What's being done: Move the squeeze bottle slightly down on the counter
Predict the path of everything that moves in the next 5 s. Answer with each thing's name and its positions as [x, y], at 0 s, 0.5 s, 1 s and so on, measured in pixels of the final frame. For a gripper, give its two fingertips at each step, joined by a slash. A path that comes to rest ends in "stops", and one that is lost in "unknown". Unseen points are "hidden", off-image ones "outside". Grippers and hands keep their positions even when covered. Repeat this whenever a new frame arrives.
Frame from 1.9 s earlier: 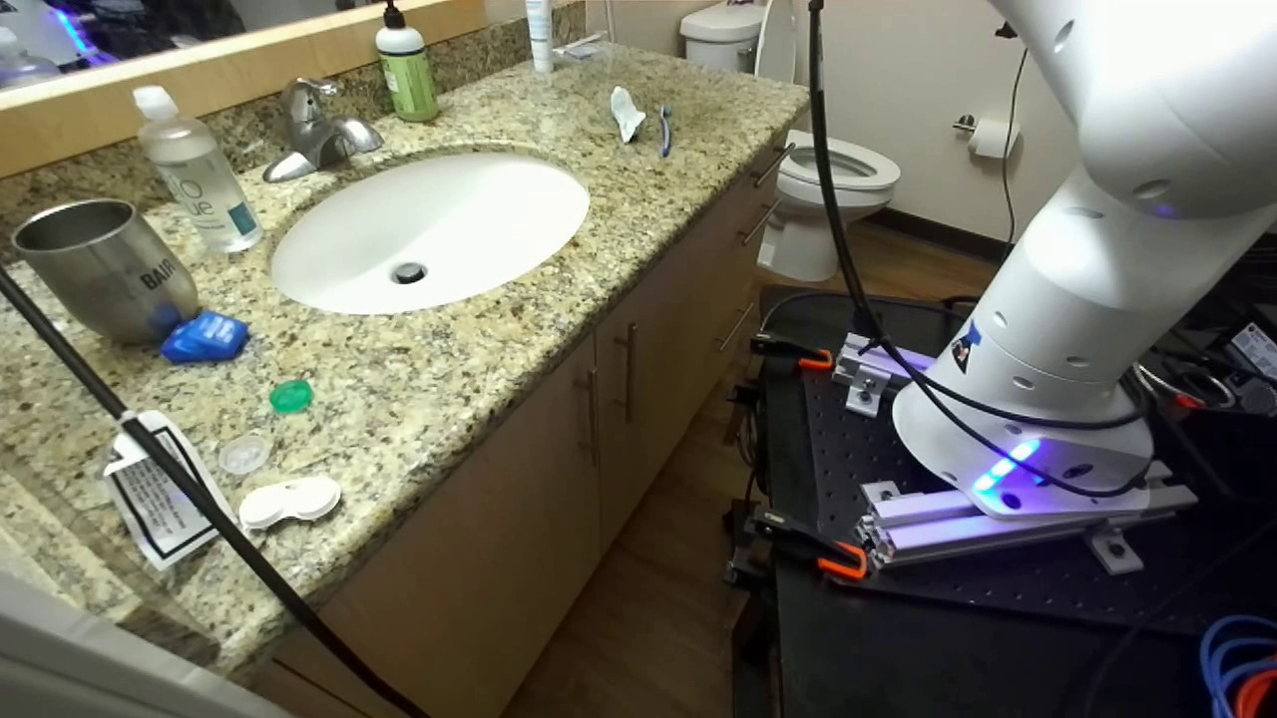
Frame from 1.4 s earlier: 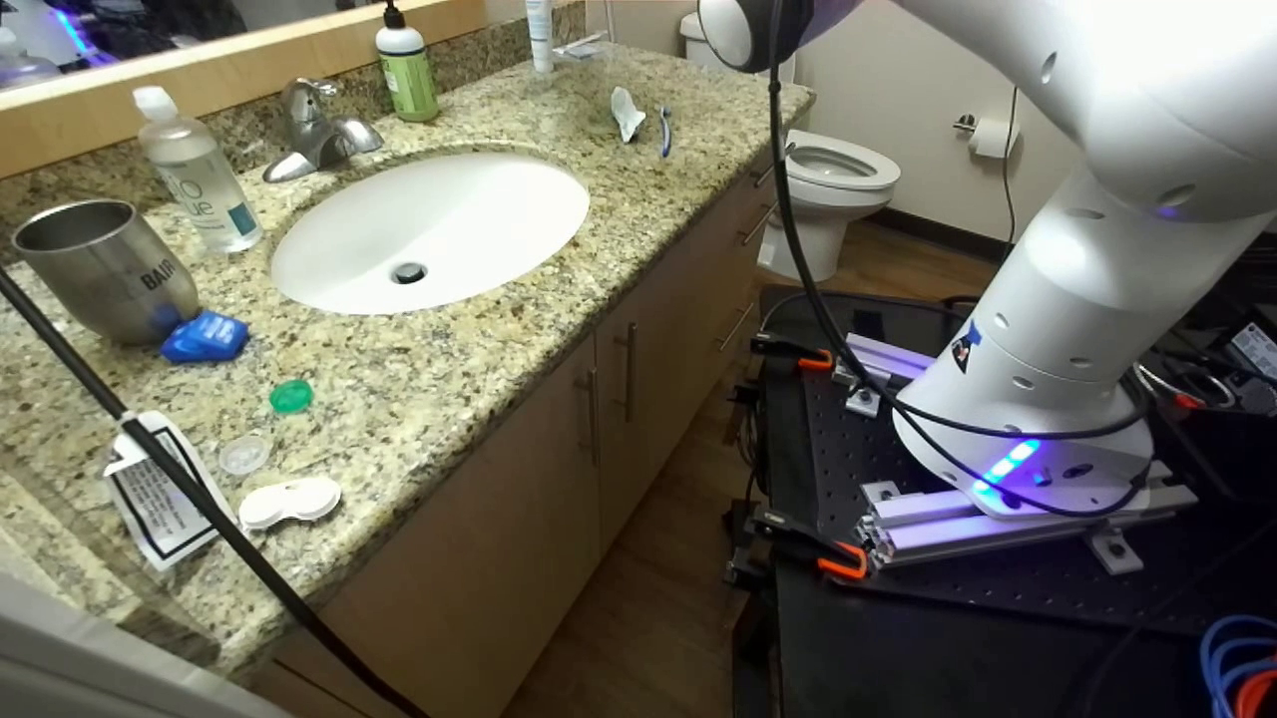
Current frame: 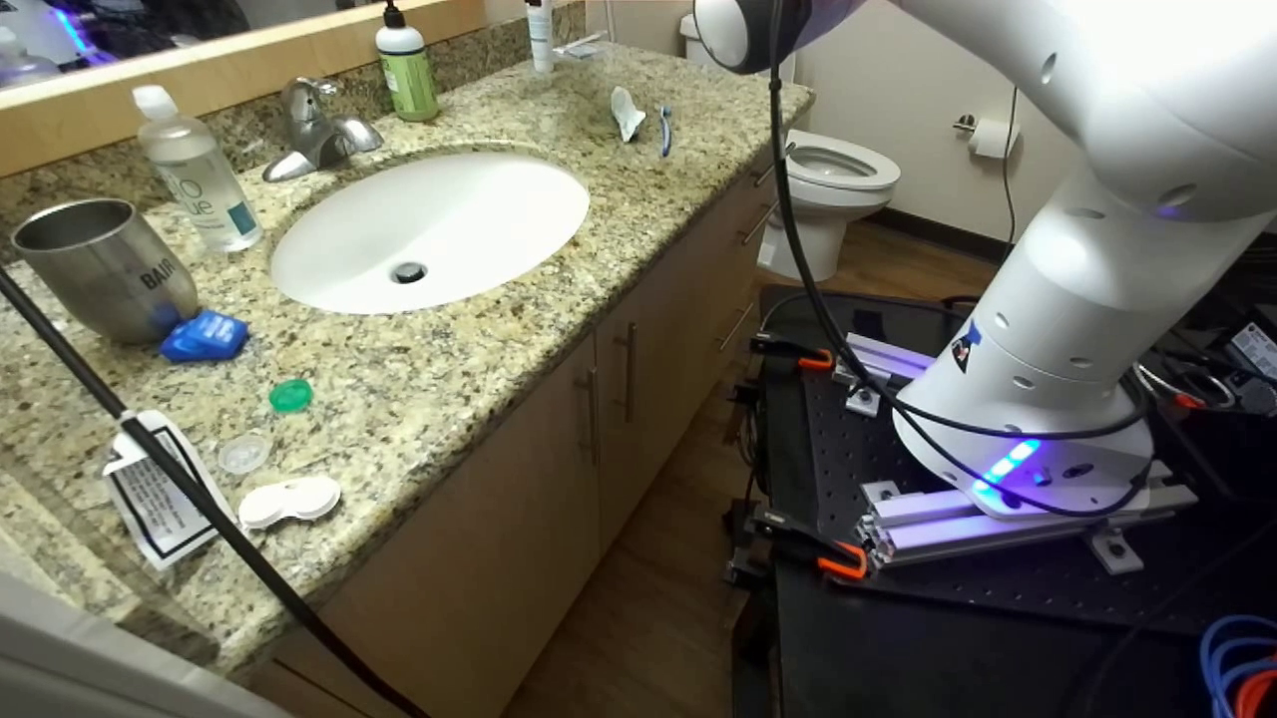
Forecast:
white squeeze tube: [541, 24] [539, 21] [529, 18] [517, 22] hidden [535, 0] [569, 33] [603, 51] [605, 55] [603, 42] [600, 32]
black robot gripper: [533, 4]/[553, 0] [533, 1]/[543, 0] [523, 2]/[533, 1] [511, 6]/[521, 2] outside outside outside outside outside outside outside

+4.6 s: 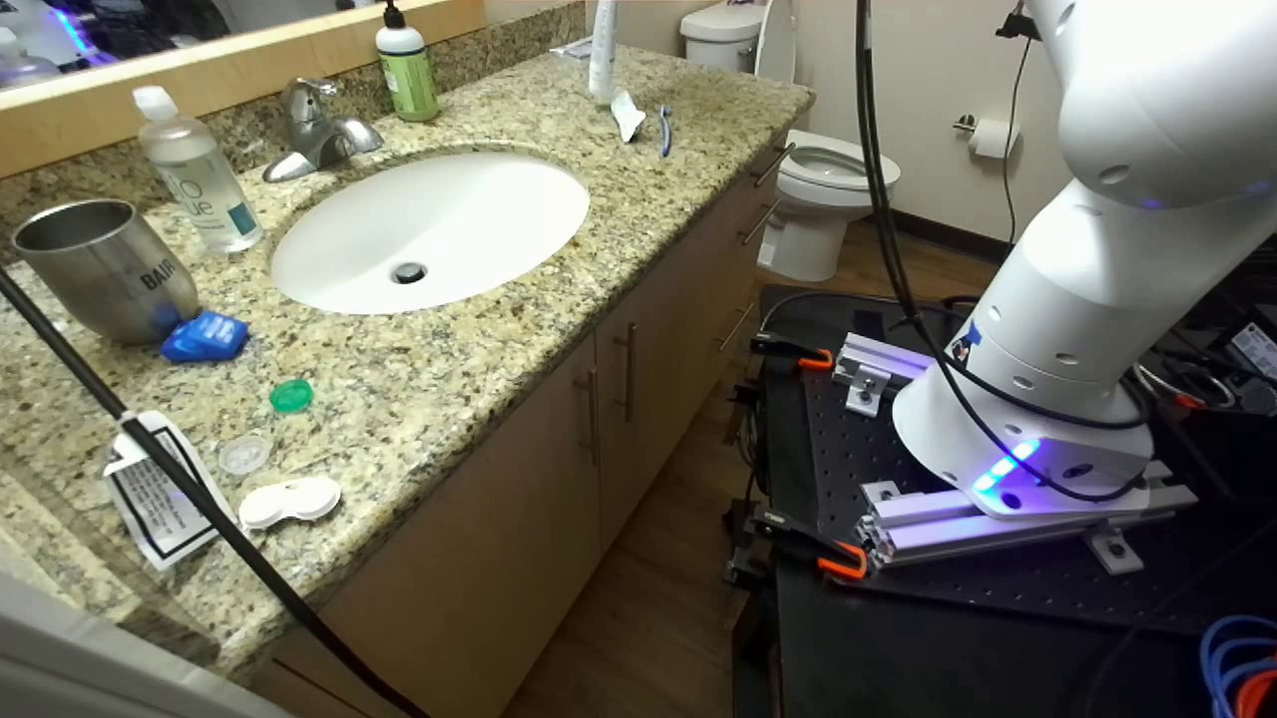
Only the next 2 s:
white squeeze tube: [603, 38] [599, 30] [552, 55] [547, 62] [568, 63]
black robot gripper: outside outside [533, 16]/[543, 12] [539, 16]/[549, 12] [562, 19]/[572, 15]

